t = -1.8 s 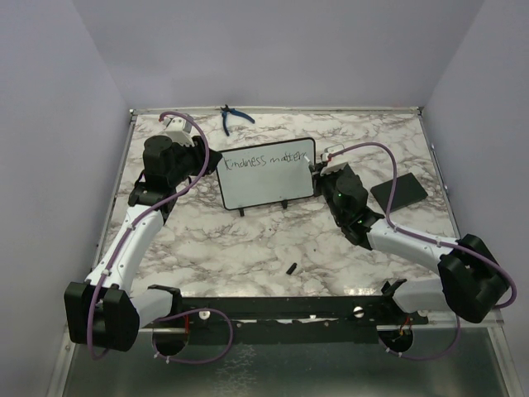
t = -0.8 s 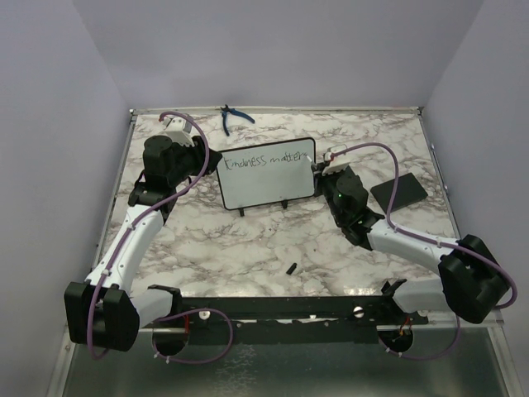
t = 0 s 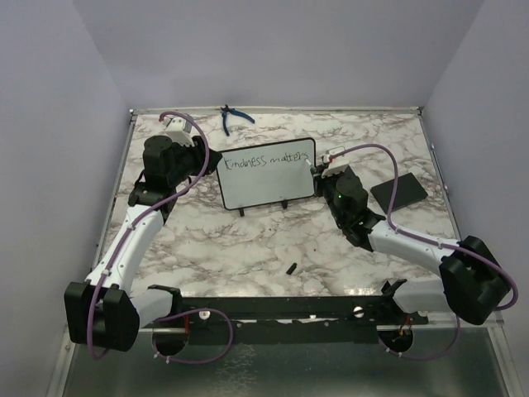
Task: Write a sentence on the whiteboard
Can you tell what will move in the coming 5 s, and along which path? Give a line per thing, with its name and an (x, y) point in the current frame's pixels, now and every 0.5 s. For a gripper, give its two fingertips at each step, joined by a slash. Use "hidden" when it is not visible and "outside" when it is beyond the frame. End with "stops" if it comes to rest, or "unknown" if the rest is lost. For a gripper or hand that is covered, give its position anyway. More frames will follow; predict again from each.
white marker pen: (316, 171) (316, 172) (314, 172) (295, 186) (275, 193) (263, 189) (263, 189) (263, 189) (263, 191) stops
robot's right gripper: (314, 167)/(316, 167) (314, 167)/(316, 167) (313, 170)/(314, 169) (304, 178)/(306, 177) (268, 193)/(270, 192) (258, 187)/(260, 186) (259, 186)/(260, 185) (260, 186)/(261, 185) stops

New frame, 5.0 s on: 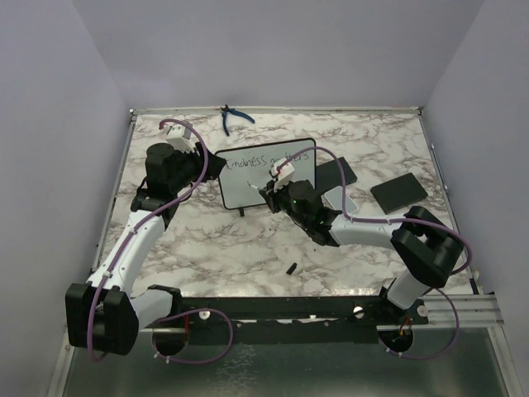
white marker pen: (264, 193) (264, 190) (265, 187) (268, 190) (271, 190) (272, 187) (274, 191) stops
robot's right gripper: (262, 189)/(264, 188) (262, 187)/(263, 186) (263, 183)/(264, 182) (266, 187)/(268, 186) (268, 189)/(269, 188) (269, 182)/(270, 181) (272, 187)/(273, 186) (272, 187)/(273, 186) (274, 181)/(276, 180) (274, 184)/(276, 183) (274, 185)/(275, 184)

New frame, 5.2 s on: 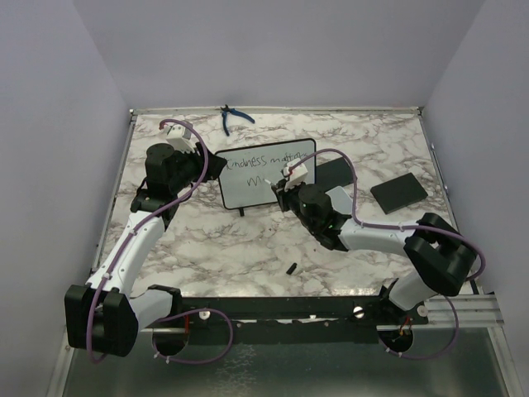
white marker pen: (276, 189) (277, 193) (279, 194) (278, 189) (278, 189) (279, 191) (279, 191) (279, 192) (280, 194) (288, 190) (286, 190)
robot's right gripper: (274, 185)/(275, 184) (275, 188)/(276, 187) (277, 189)/(279, 188) (277, 185)/(279, 184) (277, 184)/(279, 183) (279, 186)/(280, 186) (279, 186)/(280, 186) (279, 187)/(280, 186) (280, 189)/(282, 188) (285, 186)/(286, 185) (284, 187)/(285, 186)

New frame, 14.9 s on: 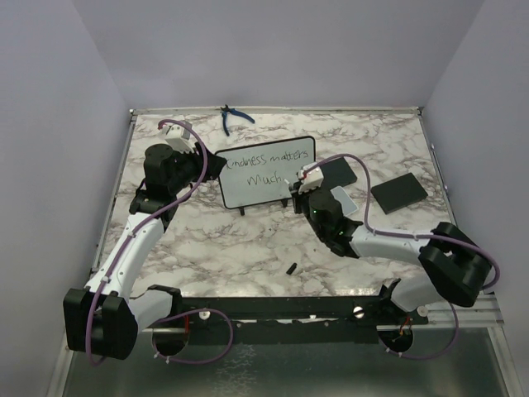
white marker pen: (294, 191) (314, 200) hidden hidden hidden hidden hidden hidden (314, 244) (309, 249) (304, 254)
black marker cap: (292, 269) (292, 269) (292, 269) hidden hidden hidden hidden hidden hidden hidden (275, 256)
robot's left gripper: (215, 159)/(225, 159) (204, 156)/(225, 158) (243, 188)/(262, 199) (280, 256)/(295, 270) (287, 261)/(297, 270) (286, 265)/(294, 274) (289, 266)/(291, 267) (286, 251)/(286, 251) (272, 243)/(272, 243) (271, 252)/(271, 252) (272, 258)/(272, 258)
robot's right gripper: (292, 186)/(294, 185) (311, 193)/(313, 192) (329, 213)/(331, 212) (338, 220)/(340, 220) (339, 223)/(341, 223) (340, 225)/(341, 225) (340, 225)/(342, 225) (327, 226)/(329, 226) (314, 242)/(315, 241) (309, 251)/(310, 250) (306, 252)/(307, 251)

